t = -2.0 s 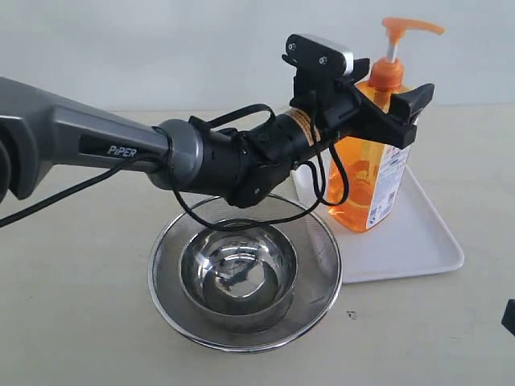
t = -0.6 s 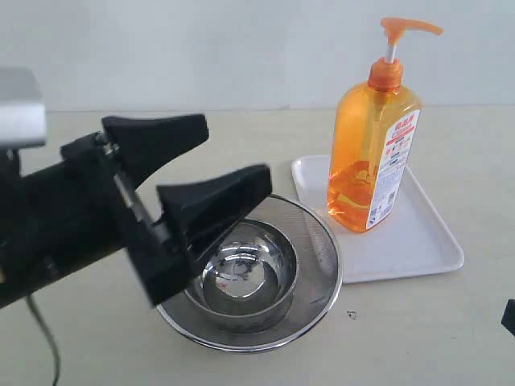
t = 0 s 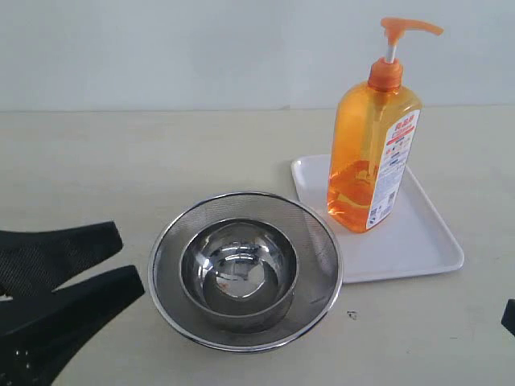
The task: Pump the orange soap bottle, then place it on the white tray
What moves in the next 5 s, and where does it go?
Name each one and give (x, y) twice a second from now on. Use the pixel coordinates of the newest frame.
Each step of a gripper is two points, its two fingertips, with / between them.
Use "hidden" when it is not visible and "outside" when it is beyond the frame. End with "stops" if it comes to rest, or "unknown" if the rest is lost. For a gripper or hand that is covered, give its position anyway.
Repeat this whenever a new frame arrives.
robot's left gripper: (118, 234)/(139, 278) (116, 258)/(118, 263) outside outside outside outside outside stops
robot's right gripper: outside outside outside outside outside outside outside outside (495, 178)/(508, 176) (388, 106)/(463, 91) (320, 103)/(388, 88)

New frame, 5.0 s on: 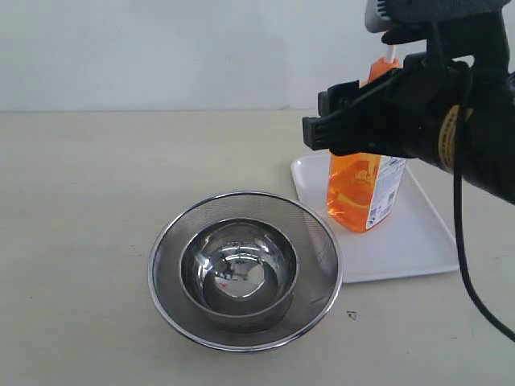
orange soap pump bottle: (374, 142) (374, 142) (374, 142) (374, 142) (374, 142) (374, 142) (374, 142) (374, 142) (374, 142) (369, 141) (380, 127)
robot's right gripper: (320, 103)/(388, 88) (365, 155)/(433, 145) (375, 151)/(444, 144) (382, 157)/(452, 143) (295, 224)/(346, 183) (330, 138)/(394, 101) (370, 79)/(440, 67) (376, 77)/(437, 72) (347, 79)/(403, 73) (359, 74)/(389, 71) (370, 63)/(401, 58)

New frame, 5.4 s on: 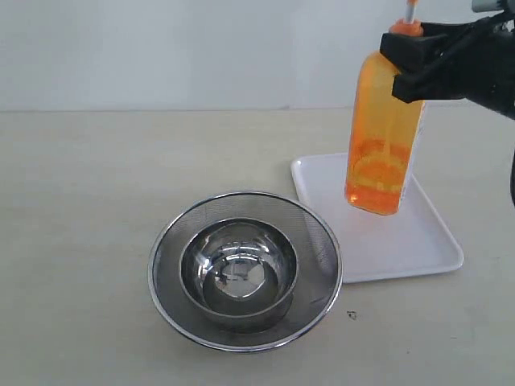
orange soap pump bottle: (389, 116) (387, 122) (375, 133) (371, 138) (371, 140) (371, 143) stops
robot's right gripper: (384, 38)/(409, 29) (383, 35)/(399, 21) (367, 68)/(378, 55) (364, 77)/(373, 63) (364, 80)/(372, 66) (363, 58)/(379, 42) (379, 64)/(402, 49) (382, 88)/(407, 82) (397, 104)/(423, 95) (369, 88)/(410, 77) (366, 90)/(418, 83)

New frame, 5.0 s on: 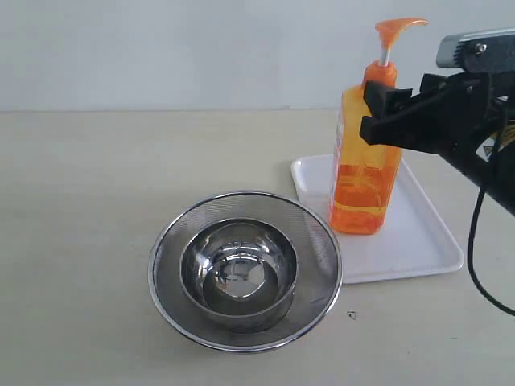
orange soap pump bottle: (370, 145) (369, 144) (368, 144) (369, 144) (385, 142) (390, 137) (381, 139) (380, 142) (384, 142) stops
robot's right gripper: (366, 90)/(418, 83) (356, 82)/(408, 76) (344, 79)/(390, 76) (352, 75)/(380, 71) (362, 75)/(391, 68) (372, 61)/(400, 53) (356, 69)/(383, 60) (352, 73)/(378, 63) (339, 75)/(404, 56) (355, 70)/(424, 54) (396, 121)/(471, 108)

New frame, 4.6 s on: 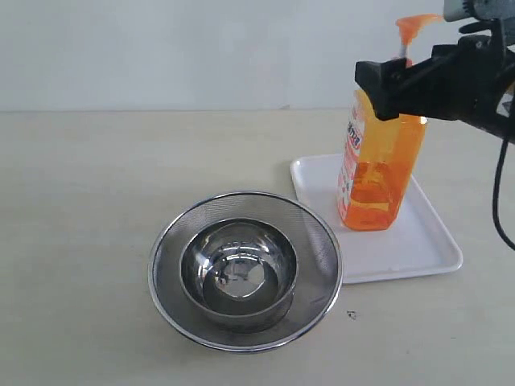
robot's right gripper: (359, 72)/(429, 57) (402, 140)/(477, 125) (428, 200)/(495, 194) (429, 201)/(496, 196) (458, 211)/outside outside outside outside outside stops

